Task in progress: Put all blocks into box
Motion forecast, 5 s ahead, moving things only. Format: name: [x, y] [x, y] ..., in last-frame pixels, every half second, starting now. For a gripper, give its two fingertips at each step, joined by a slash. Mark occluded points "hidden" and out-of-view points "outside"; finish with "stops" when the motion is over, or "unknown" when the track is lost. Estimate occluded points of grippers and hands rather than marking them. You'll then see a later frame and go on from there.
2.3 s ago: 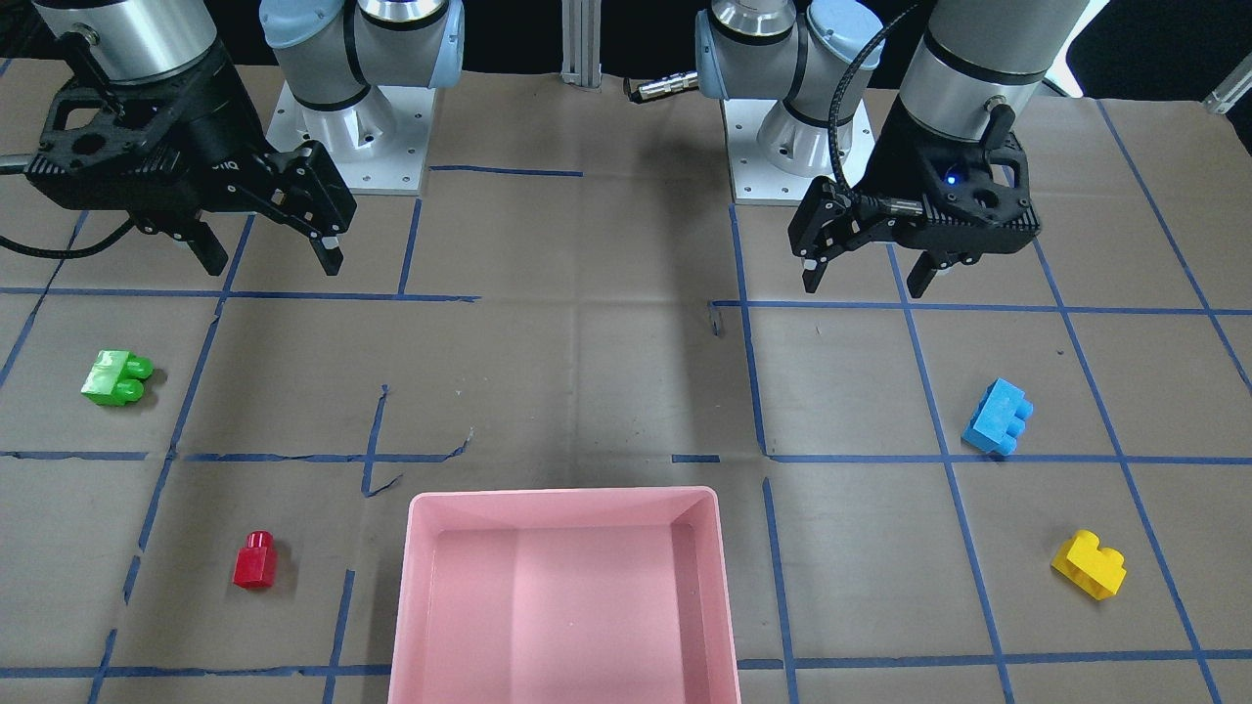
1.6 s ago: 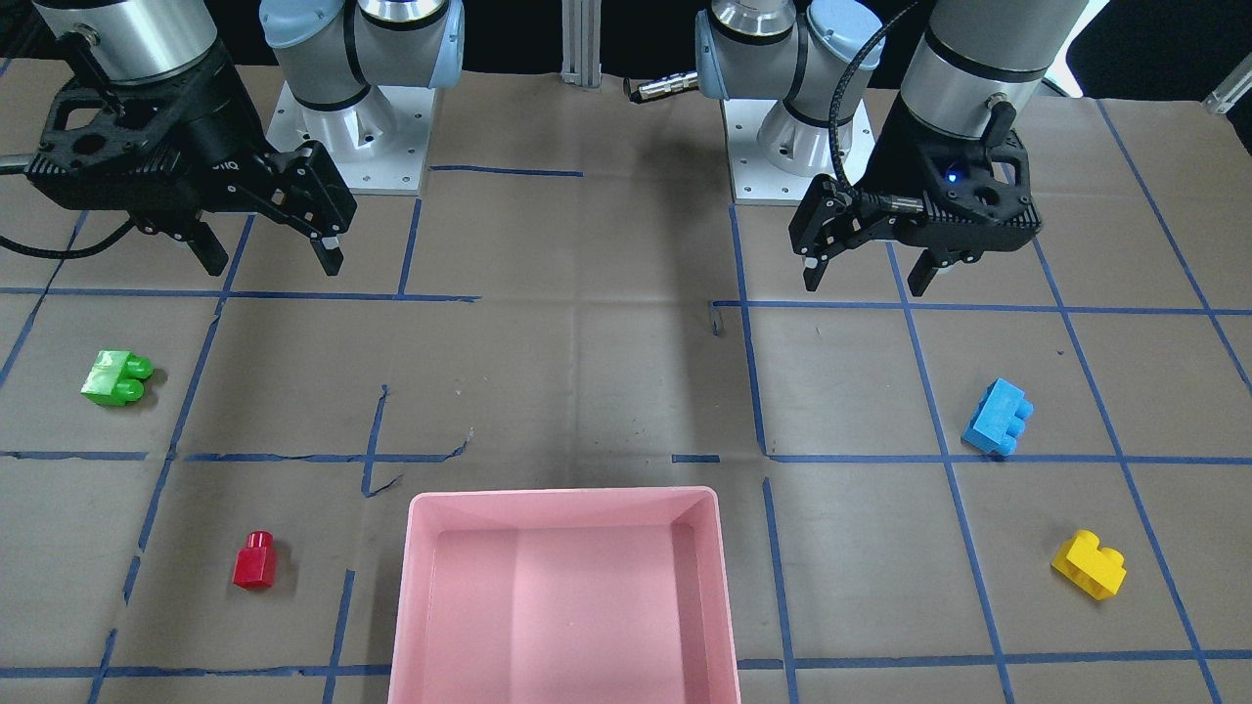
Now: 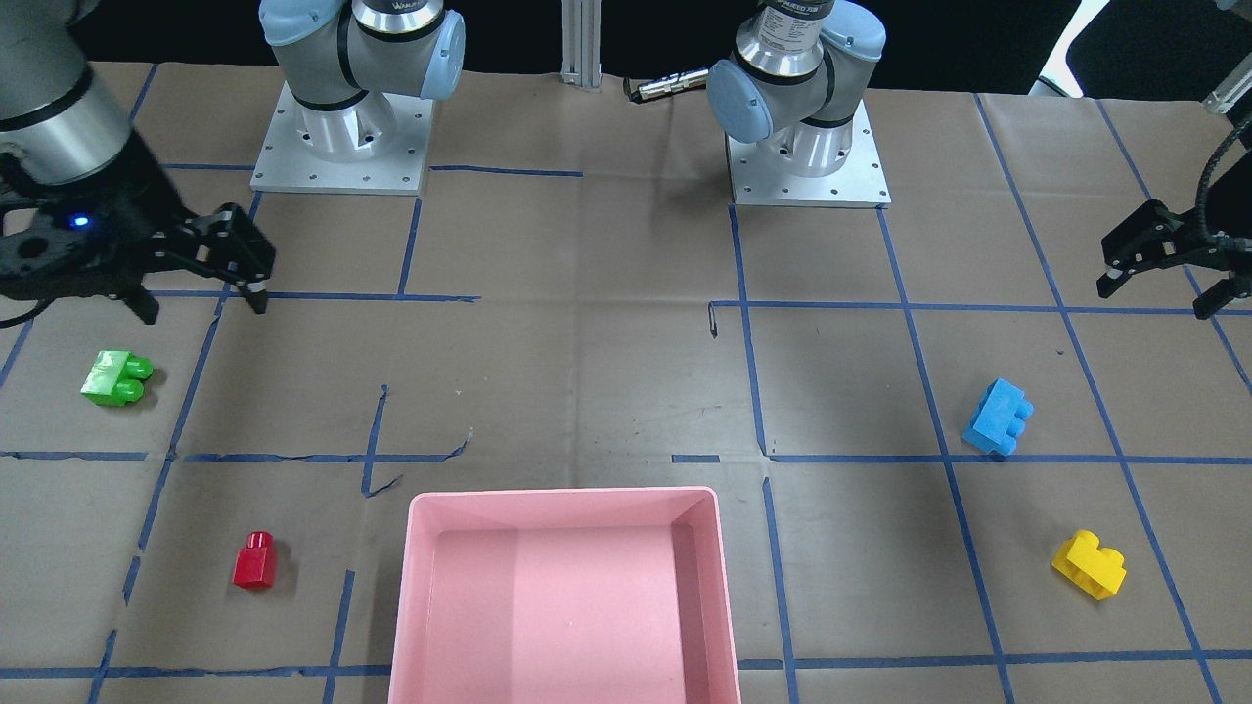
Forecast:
green block: [117, 377] [117, 377] [117, 377] [117, 377] [116, 381] [114, 381] [113, 381] [113, 381] [98, 381] [77, 381] [55, 381]
blue block: [998, 417] [998, 417] [998, 417] [998, 417] [998, 420] [1003, 423] [1019, 426] [1108, 426] [1040, 479] [913, 551] [786, 623]
robot's left gripper: [1184, 319]/[1096, 292] [1136, 360]/[1062, 312] [1089, 420]/[1025, 373] [1040, 450]/[983, 406] [1020, 445]/[964, 403] [1020, 443]/[967, 404] [1034, 444]/[994, 417] [1136, 443]/[1082, 422] [1150, 487]/[1094, 479] [1057, 607]/[994, 610] [822, 679]/[754, 688]
robot's right gripper: [221, 313]/[122, 322] [119, 344]/[30, 352] [132, 379]/[55, 379] [138, 376]/[68, 372] [140, 386]/[70, 383] [145, 384]/[76, 380] [142, 376]/[74, 370] [143, 377]/[77, 372] [148, 379]/[85, 374] [141, 381]/[97, 377] [95, 382]/[48, 378]

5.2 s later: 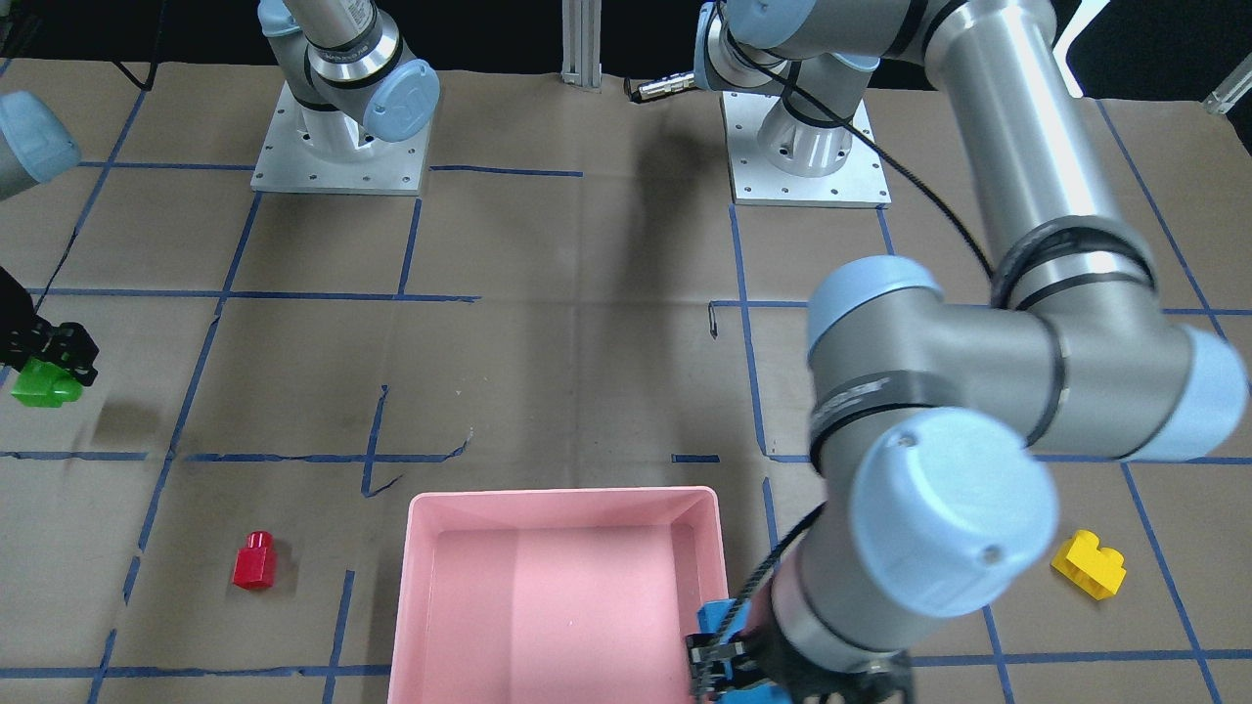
green block: [47, 381] [21, 382] [41, 389] [187, 410] [333, 431] [440, 462] [507, 501] [574, 541] [593, 551] stops
blue block: [736, 651] [663, 648] [609, 646] [602, 650] stops
robot's left gripper: [744, 683]/[678, 690] [659, 676]/[598, 681] [701, 635]/[612, 643] [926, 593]/[821, 607] [1166, 576]/[1069, 601] outside/[1223, 604] outside/[1249, 578] [1237, 498]/[1218, 564] [1176, 537]/[1155, 601] [1122, 547]/[1099, 605] [1110, 531]/[1087, 587]
robot's right gripper: [69, 378]/[20, 373] [12, 372]/outside [77, 378]/[11, 387] [177, 344]/[112, 358] [383, 381]/[320, 410] [524, 512]/[467, 553] [580, 546]/[529, 589] [614, 518]/[543, 584] [511, 479]/[428, 534] [304, 464]/[202, 486] [271, 503]/[180, 505]

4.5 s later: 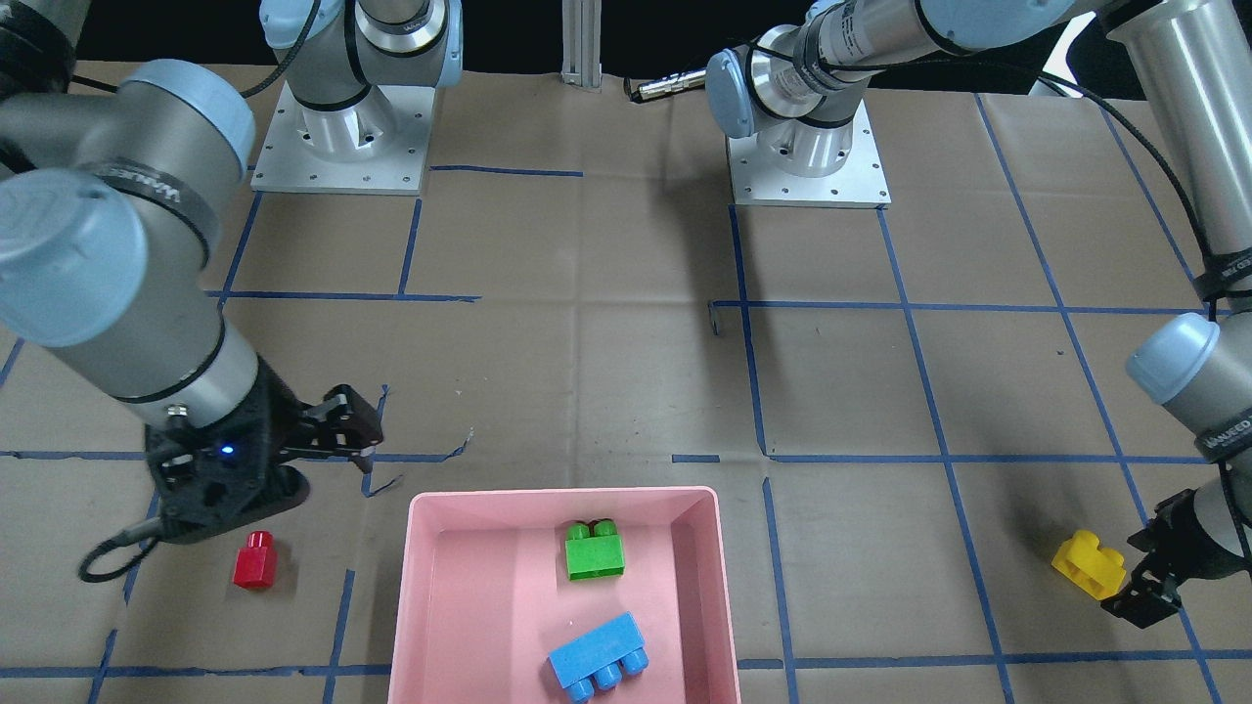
yellow block: [1090, 563] [1087, 563] [1086, 563] [1088, 565] [1100, 572] [1083, 583] [1061, 594] [983, 614] [826, 645] [668, 676] [670, 674]
red block: [254, 561] [254, 561] [254, 561] [254, 561] [254, 561] [242, 554] [228, 545] [209, 504] [186, 420] [163, 335] [270, 333]
robot's left gripper: [1122, 547]/[1098, 605] [1110, 530]/[1087, 587] [1104, 526]/[1082, 582] [1094, 541]/[1079, 580] [1101, 548]/[1087, 584] [1166, 549]/[1149, 587] [1104, 576]/[1062, 601] [882, 604]/[821, 611] [736, 649]/[675, 647] [702, 659]/[634, 655] [749, 623]/[649, 619]
robot's right gripper: [303, 464]/[202, 485] [271, 503]/[180, 505] [285, 538]/[205, 535] [289, 557]/[213, 553] [289, 563]/[218, 559] [277, 566]/[237, 564] [248, 553]/[217, 551] [232, 465]/[199, 462] [187, 383]/[151, 378] [190, 338]/[151, 332] [275, 325]/[239, 318]

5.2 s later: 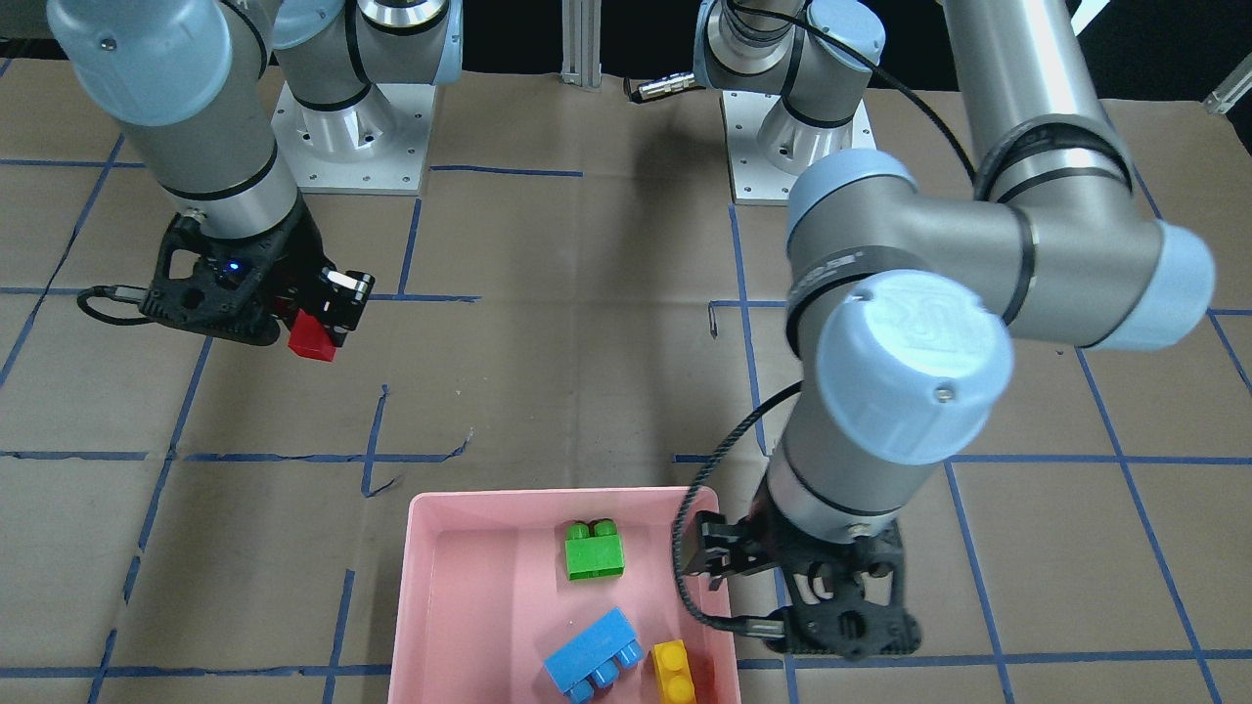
red block: [313, 332] [445, 462] [484, 519] [520, 573] [491, 585] stops
robot's left gripper: [814, 585]/[710, 583] [910, 450]/[806, 444] [904, 320]/[807, 312] [915, 289]/[818, 274] [914, 276]/[815, 262] [911, 281]/[813, 266] [916, 289]/[818, 274] stops
robot's right gripper: [334, 340]/[300, 333] [467, 464]/[432, 462] [557, 560]/[518, 563] [587, 547]/[490, 555] [586, 546]/[490, 554] [549, 479]/[451, 489] [501, 287]/[404, 292] [440, 185]/[344, 182] [367, 175]/[270, 170] stops

